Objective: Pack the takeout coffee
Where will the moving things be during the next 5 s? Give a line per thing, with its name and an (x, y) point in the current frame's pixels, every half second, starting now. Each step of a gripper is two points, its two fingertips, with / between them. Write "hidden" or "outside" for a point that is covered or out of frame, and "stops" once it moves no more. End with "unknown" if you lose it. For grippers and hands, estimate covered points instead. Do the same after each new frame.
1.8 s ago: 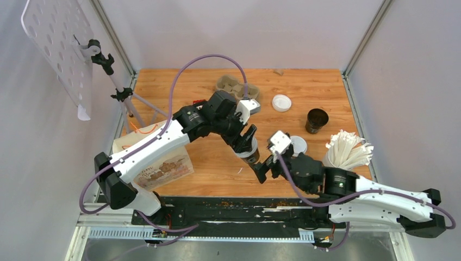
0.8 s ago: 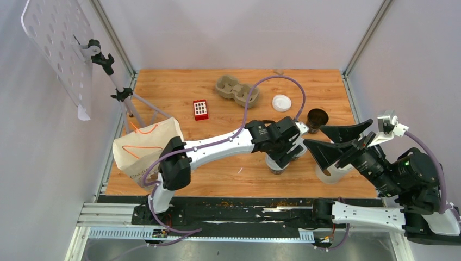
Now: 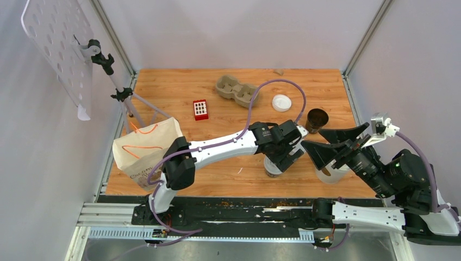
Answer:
paper bag with orange handles: (149, 154) (153, 153) (155, 155) (156, 155) (161, 154) (172, 152) (188, 151) (196, 155) (200, 156) stops
robot's left gripper: (271, 152)/(286, 168) (256, 122)/(275, 137) (172, 108)/(194, 112) (168, 127)/(186, 129) (176, 129)/(182, 130) (197, 132)/(197, 132) (209, 141)/(209, 141) (217, 151)/(217, 151) (220, 148)/(225, 155) (203, 125)/(214, 134) (176, 120)/(191, 127)
robot's right gripper: (300, 141)/(316, 130) (287, 147)/(305, 136) (273, 152)/(291, 140) (266, 154)/(284, 141) (268, 154)/(285, 141) (257, 146)/(279, 135) (259, 102)/(277, 97) (237, 86)/(249, 79) (233, 89)/(241, 83) stops

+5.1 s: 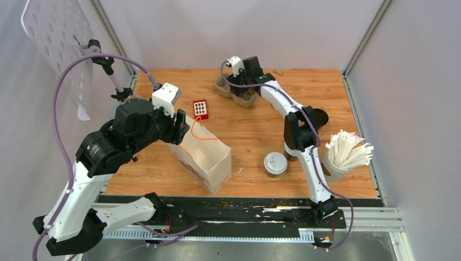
cardboard cup carrier: (237, 90) (237, 90) (237, 90) (237, 90) (237, 90) (237, 89) (237, 88) (236, 83) (240, 73) (240, 65) (223, 87)
robot's left gripper: (174, 120)/(190, 127) (168, 120)/(184, 127) (167, 120)/(183, 127) (166, 121)/(183, 128) (166, 121)/(183, 128) (166, 121)/(183, 128) (165, 121)/(182, 128) (161, 127)/(179, 132) (160, 129)/(180, 134) (159, 126)/(179, 130) (156, 131)/(176, 135)
robot's right gripper: (233, 89)/(239, 84) (233, 89)/(239, 83) (233, 89)/(238, 84) (233, 88)/(238, 84) (233, 86)/(238, 81) (233, 88)/(238, 84) (234, 87)/(237, 84) (233, 81)/(236, 77) (236, 73)/(240, 70) (236, 63)/(241, 60) (203, 101)/(207, 97)

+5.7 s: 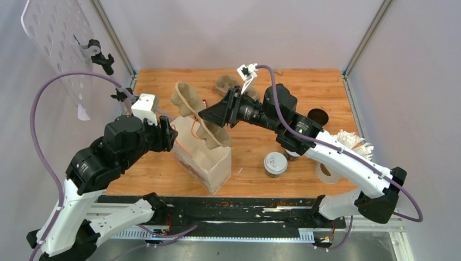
cardboard cup carrier: (200, 115) (190, 124) (183, 131) (193, 133) (196, 136) (200, 138) (203, 144) (205, 147) (208, 152) (208, 154) hidden
robot's left gripper: (163, 129)/(179, 132) (172, 131)/(172, 131) (173, 133)/(173, 133) (173, 133)/(173, 133) (175, 132)/(175, 132) (176, 133)/(176, 133) (178, 134)/(178, 134) (182, 136)/(182, 136) (184, 137)/(184, 137) (176, 134)/(188, 138) (164, 123)/(181, 126)
robot's right gripper: (200, 113)/(203, 112) (189, 123)/(192, 122) (180, 129)/(184, 128) (192, 130)/(197, 129) (193, 136)/(199, 133) (201, 137)/(207, 133) (202, 141)/(207, 137) (202, 143)/(207, 138) (204, 143)/(209, 139) (201, 147)/(207, 141) (200, 152)/(207, 143)

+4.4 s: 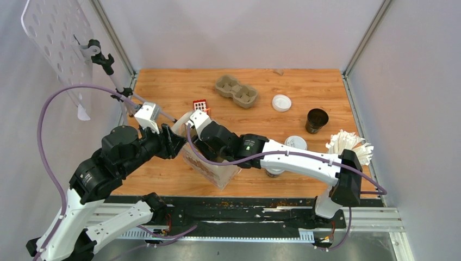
paper bag with orange handles: (207, 151) (207, 151) (207, 151) (208, 152) (210, 151) (214, 147) (218, 143) (221, 143) (222, 143) (222, 143) (215, 140)
robot's left gripper: (177, 135)/(188, 138) (164, 124)/(180, 127) (168, 117)/(186, 120) (166, 127)/(183, 129) (176, 126)/(193, 129) (173, 117)/(194, 119) (177, 117)/(194, 119) (181, 107)/(199, 110) (184, 114)/(197, 117) (194, 118)/(199, 119) (189, 119)/(189, 119)
robot's right gripper: (201, 147)/(207, 141) (201, 151)/(208, 143) (207, 140)/(218, 127) (203, 142)/(214, 123) (216, 122)/(216, 122) (222, 115)/(222, 115) (226, 115)/(226, 115) (224, 115)/(224, 115) (230, 121)/(230, 121) (227, 120)/(227, 120) (224, 129)/(234, 110)

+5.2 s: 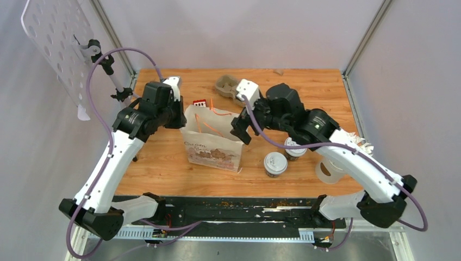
lidded coffee cup: (275, 164) (275, 164) (275, 164) (275, 164) (275, 164) (276, 164) (276, 164) (277, 164) (277, 164) (275, 157) (273, 150)
robot's left gripper: (185, 121)/(185, 121) (175, 128)/(193, 126) (167, 126)/(191, 125) stops
robot's right gripper: (232, 131)/(244, 111) (264, 153)/(281, 141) (264, 161)/(281, 151) (264, 163)/(284, 155) (267, 163)/(286, 157) stops

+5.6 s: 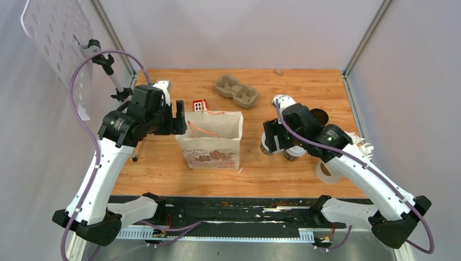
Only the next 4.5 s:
lidded coffee cup: (271, 143) (261, 114) (243, 113) (236, 121) (241, 132) (237, 145) (236, 151) (236, 151) hidden hidden
paper bag with orange handles: (210, 140) (210, 140) (211, 140) (218, 140) (232, 140) (232, 142) (231, 143) (232, 138) stops
robot's left gripper: (164, 127)/(186, 127) (159, 119)/(181, 117) (174, 120)/(188, 119) (198, 121)/(198, 121) (207, 118)/(214, 118) (195, 128)/(210, 129) (198, 130)/(209, 130) (210, 125)/(210, 125) (212, 126)/(212, 126) (203, 130)/(211, 133)
robot's right gripper: (267, 143)/(284, 136) (264, 113)/(282, 105) (244, 115)/(259, 104) (238, 127)/(251, 114) (242, 138)/(253, 122) (237, 157)/(245, 138) (237, 162)/(244, 142) (237, 152)/(246, 133) (239, 146)/(247, 128) (238, 153)/(243, 135)

